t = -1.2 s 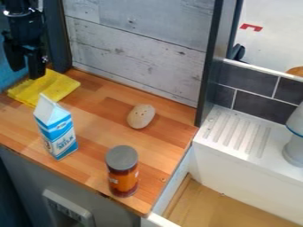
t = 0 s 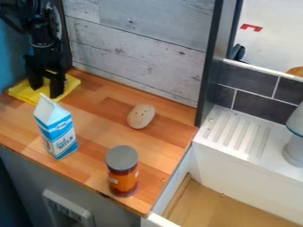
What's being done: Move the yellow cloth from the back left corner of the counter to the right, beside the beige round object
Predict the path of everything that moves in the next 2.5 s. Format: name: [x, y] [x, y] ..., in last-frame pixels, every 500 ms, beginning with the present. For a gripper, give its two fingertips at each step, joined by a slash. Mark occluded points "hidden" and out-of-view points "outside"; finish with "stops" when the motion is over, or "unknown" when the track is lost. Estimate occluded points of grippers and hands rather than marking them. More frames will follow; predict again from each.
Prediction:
yellow cloth: [44, 88] [67, 93] [90, 98] [108, 103] stops
black robot gripper: [37, 88]/[55, 97] [61, 93]/[78, 101] [84, 98]/[100, 104] [102, 103]/[118, 108] [94, 84]/[112, 89] [88, 64]/[106, 71]

